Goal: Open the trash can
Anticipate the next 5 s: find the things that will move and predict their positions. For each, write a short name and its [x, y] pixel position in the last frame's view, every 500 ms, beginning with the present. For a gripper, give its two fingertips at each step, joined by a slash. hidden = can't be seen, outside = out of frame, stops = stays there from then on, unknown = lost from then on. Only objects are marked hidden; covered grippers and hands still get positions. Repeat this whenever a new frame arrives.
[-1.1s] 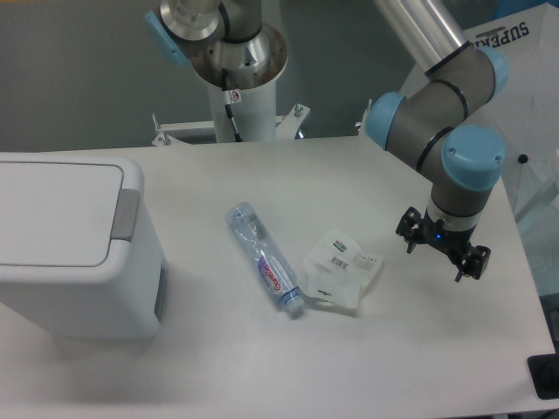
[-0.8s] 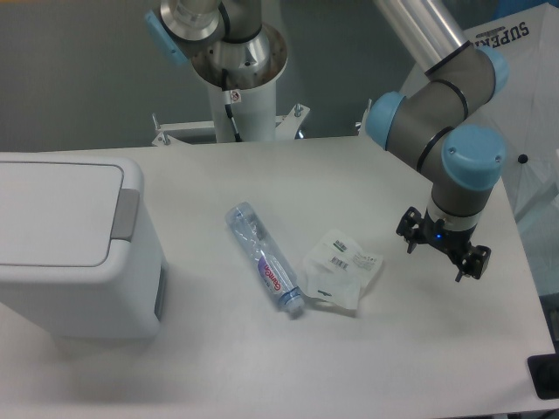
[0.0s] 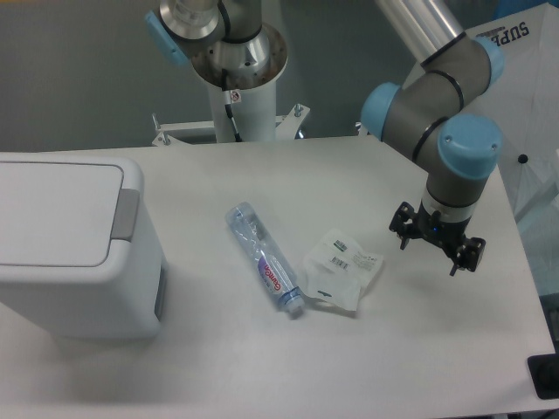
gripper: [451, 270]/[405, 246] [437, 275]/[389, 253] [395, 291]/[342, 282] [334, 286]/[276, 277] [273, 263]/[209, 251] [216, 245]/[148, 232] [211, 233]/[144, 221] [205, 231]/[140, 219] [202, 233]/[137, 220] stops

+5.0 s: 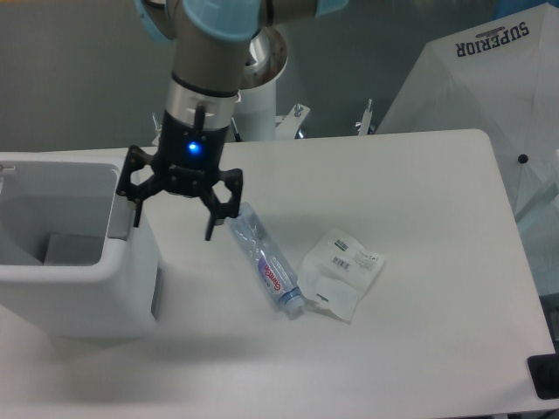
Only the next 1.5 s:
gripper: [200, 235]/[135, 222] [310, 242]/[247, 235] [404, 282]/[346, 275] [467, 278]/[410, 268]

